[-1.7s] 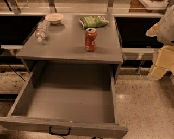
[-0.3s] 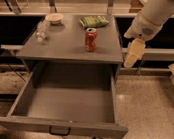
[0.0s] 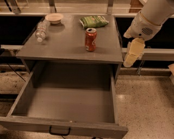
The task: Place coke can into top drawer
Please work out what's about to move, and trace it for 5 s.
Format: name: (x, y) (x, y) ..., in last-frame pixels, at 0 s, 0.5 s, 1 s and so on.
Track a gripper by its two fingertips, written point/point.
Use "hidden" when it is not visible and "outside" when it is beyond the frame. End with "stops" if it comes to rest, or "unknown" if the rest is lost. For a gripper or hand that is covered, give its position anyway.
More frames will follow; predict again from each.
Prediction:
robot gripper: (126, 65)/(124, 36) (123, 60)/(119, 37) (121, 56)/(117, 37) (117, 53)/(114, 35) (111, 49)/(109, 33) (106, 47)/(105, 32) (101, 45)/(99, 31) (96, 44)/(94, 30) (94, 42)/(92, 28) (91, 40)/(89, 27) (90, 41)/(88, 28)

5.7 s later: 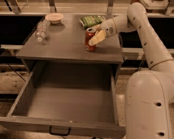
red coke can: (91, 40) (91, 40) (90, 41) (90, 41) (90, 41) (92, 34) (95, 26) (105, 22) (114, 24) (120, 35) (122, 44)
robot gripper: (90, 43)/(89, 30) (87, 42)/(86, 31) (85, 40)/(85, 34) (85, 39)/(85, 34) (85, 39)/(85, 34) (87, 32)/(86, 26) (89, 25)/(89, 18) (99, 21)/(99, 13) (108, 23)/(109, 15) (114, 34)/(115, 26) (116, 43)/(117, 34)

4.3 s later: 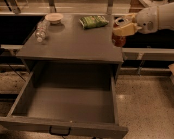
red coke can: (120, 32) (121, 41) (127, 47) (132, 54) (131, 62) (126, 68) (122, 73) (118, 79) (115, 88) (111, 95) (108, 96)
robot gripper: (114, 31)/(115, 23) (115, 40)/(117, 31) (120, 46)/(123, 37) (125, 52)/(128, 44) (124, 61)/(127, 53) (120, 67)/(122, 58) (115, 72)/(118, 64) (112, 78)/(114, 70) (109, 87)/(110, 78) (105, 94)/(107, 85) (102, 95)/(104, 86)

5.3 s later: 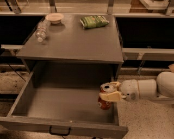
red coke can: (105, 97) (100, 96) (96, 96) (96, 98) (95, 100) (90, 102) (91, 103) (91, 104) (91, 104) (92, 105) (93, 106)
robot gripper: (100, 95)/(101, 87) (94, 95)/(96, 87) (90, 94)/(92, 87) (90, 97)/(92, 89) (90, 99)/(92, 91) (85, 101)/(87, 94) (86, 102)/(88, 94) (86, 102)/(88, 94) (87, 103)/(89, 95) (87, 104)/(89, 95) (88, 105)/(90, 96)

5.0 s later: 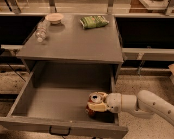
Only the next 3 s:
red coke can: (93, 106) (93, 106) (92, 107) (93, 107) (93, 108) (93, 108) (93, 109)
robot gripper: (88, 105)/(90, 96) (88, 105)/(89, 97) (87, 106)/(89, 97) (87, 107)/(89, 98) (88, 107)/(89, 98) (87, 107)/(89, 98) (86, 110)/(89, 99)

